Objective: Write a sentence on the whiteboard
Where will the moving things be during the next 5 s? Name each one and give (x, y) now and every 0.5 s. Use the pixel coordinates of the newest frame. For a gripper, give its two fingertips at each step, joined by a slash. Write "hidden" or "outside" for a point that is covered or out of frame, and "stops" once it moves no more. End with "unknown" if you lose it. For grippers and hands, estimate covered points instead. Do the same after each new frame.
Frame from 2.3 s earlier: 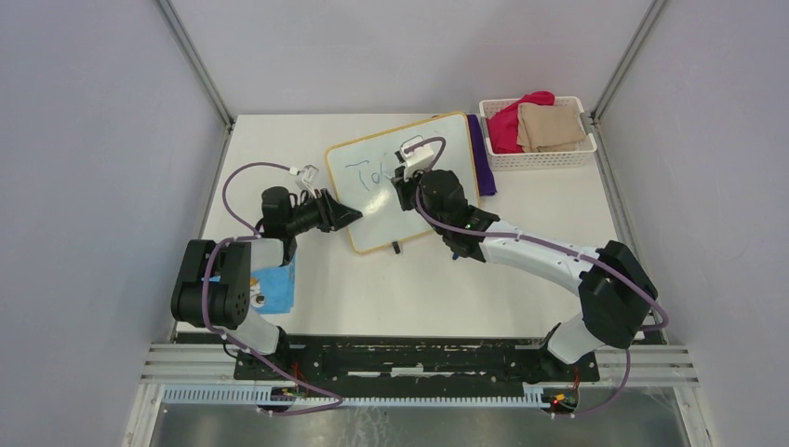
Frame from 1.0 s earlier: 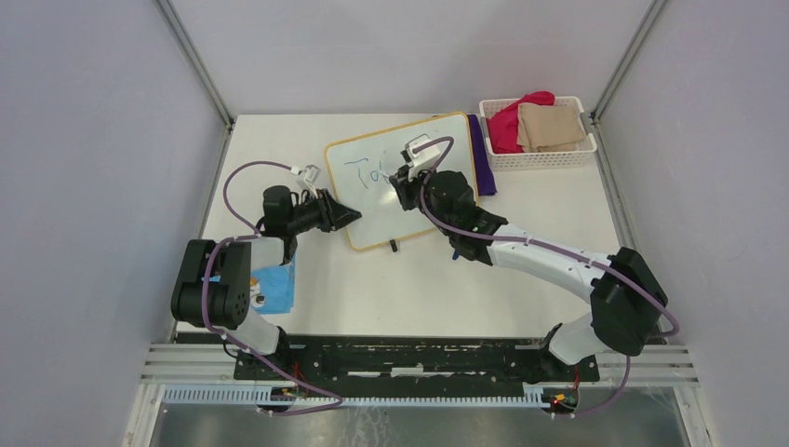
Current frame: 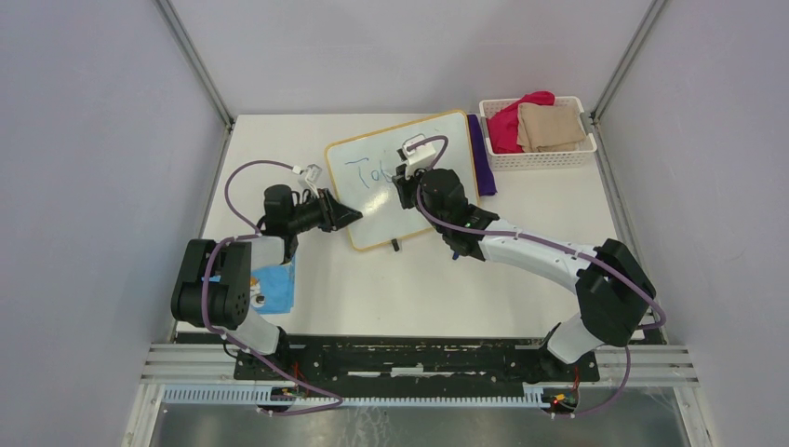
white marker pen: (394, 179) (399, 178) (405, 177) (408, 175) (404, 175) (402, 178) (405, 181) (409, 180) stops
robot's right gripper: (396, 175)/(399, 173) (399, 174)/(402, 172) (406, 173)/(410, 171) (409, 171)/(412, 170) (406, 171)/(409, 170) (404, 174)/(407, 172) (409, 179)/(412, 177) (411, 177)/(414, 175) (411, 171)/(414, 169) (409, 170)/(412, 169) (413, 177)/(416, 176)

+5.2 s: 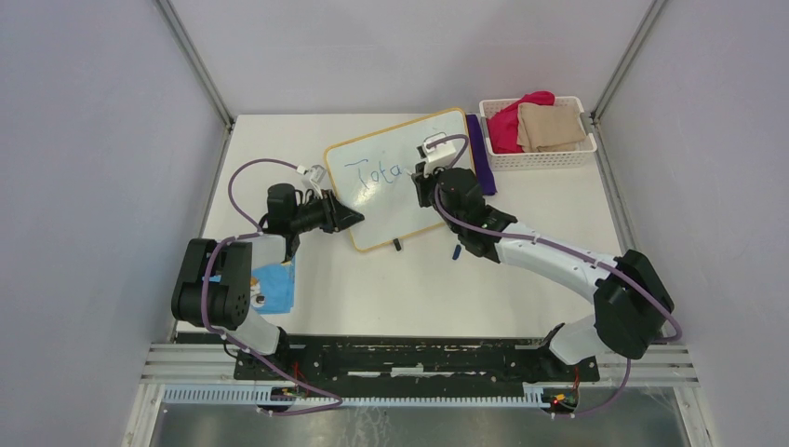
white marker pen: (414, 177) (415, 173) (415, 171) (419, 171) (424, 170) (424, 162) (423, 164) (425, 177) (416, 189) (436, 166) (433, 157)
robot's right gripper: (415, 173)/(419, 172) (415, 161)/(418, 160) (417, 164)/(420, 162) (421, 173)/(424, 172) (425, 167)/(429, 166) (427, 159)/(430, 158) (425, 160)/(429, 159) (427, 175)/(431, 174) (417, 186)/(420, 185) (437, 164)/(440, 163) (433, 140)/(436, 139)

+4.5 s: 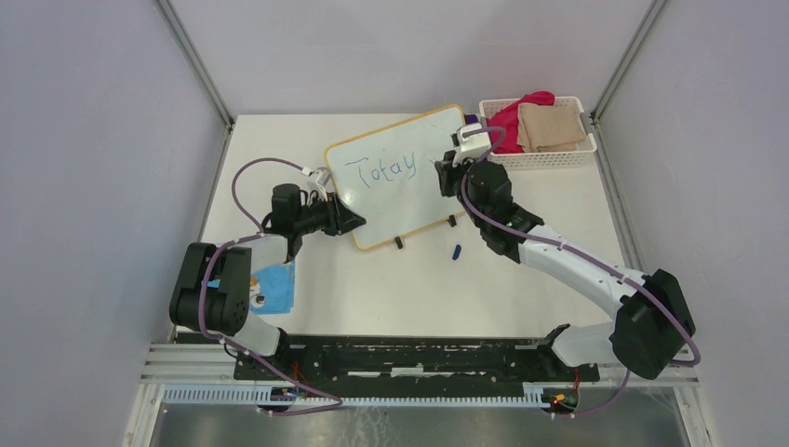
white marker pen: (438, 164) (433, 156) (428, 149) (429, 151) (433, 155) (436, 153) (439, 151) (437, 151) (438, 162) stops
robot's right gripper: (439, 161)/(442, 161) (432, 141)/(435, 140) (429, 143)/(433, 142) (429, 145)/(432, 144) (435, 153)/(438, 152) (444, 148)/(447, 148) (442, 148)/(446, 148) (438, 149)/(441, 148) (439, 159)/(442, 159) (444, 162)/(447, 161) (440, 166)/(443, 166)

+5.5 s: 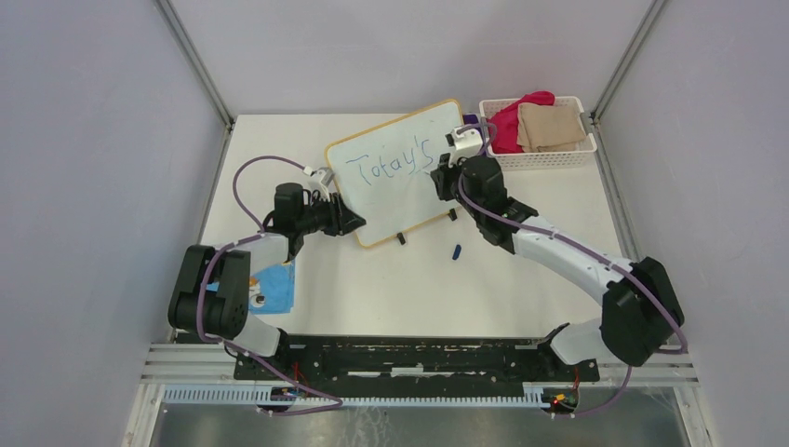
yellow-framed whiteboard: (406, 173) (406, 173) (406, 173) (406, 173) (406, 173) (406, 173) (406, 173) (405, 175) (402, 180) (405, 189) (407, 191)
white marker pen: (433, 174) (446, 171) (450, 198) (469, 209) (489, 213) (493, 215) (493, 215) (491, 216) (489, 218) stops
robot's left gripper: (358, 220)/(365, 221) (329, 209)/(349, 210) (265, 219)/(293, 199) (324, 238)/(351, 224) (381, 244)/(409, 238) (395, 242)/(415, 239) (395, 240)/(411, 237) (394, 240)/(403, 238) (389, 244)/(394, 244) (390, 255)/(397, 254) (364, 246)/(391, 243)
robot's right gripper: (434, 171)/(438, 170) (446, 168)/(450, 167) (451, 201)/(454, 200) (470, 207)/(473, 206) (492, 212)/(495, 211) (495, 214)/(498, 213) (495, 214)/(498, 213) (493, 215)/(496, 214) (490, 218)/(494, 217) stops

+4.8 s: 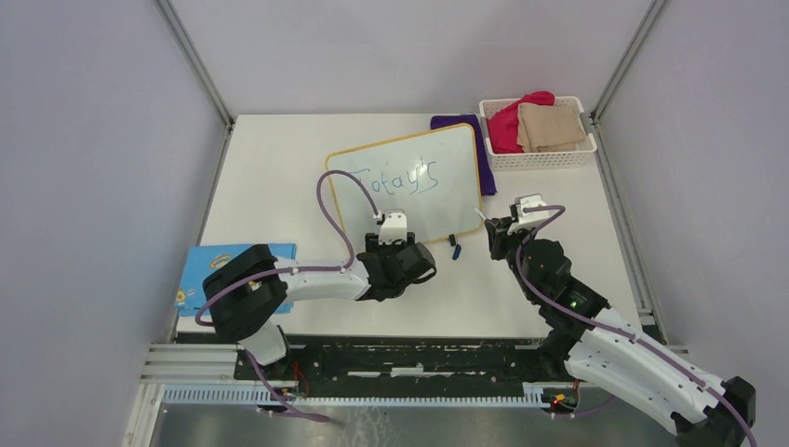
white marker pen: (486, 220) (484, 216) (476, 218) (471, 220) (466, 220) (460, 220) (454, 219) (447, 219) (441, 219) (429, 226) (409, 231)
robot's left gripper: (378, 252)/(402, 251) (323, 215)/(361, 204) (274, 209)/(311, 194) (303, 205)/(326, 194) (324, 194)/(344, 196) (343, 206)/(355, 212) (345, 205)/(352, 210) (355, 221)/(361, 225) stops
robot's right gripper: (487, 219)/(491, 218) (486, 214)/(489, 213) (477, 218)/(481, 216) (474, 219)/(477, 218) (468, 219)/(471, 218) (464, 219)/(467, 217) (457, 217)/(460, 216) (448, 217)/(451, 215) (443, 218)/(446, 217) (433, 222)/(436, 221) (406, 232)/(408, 229)

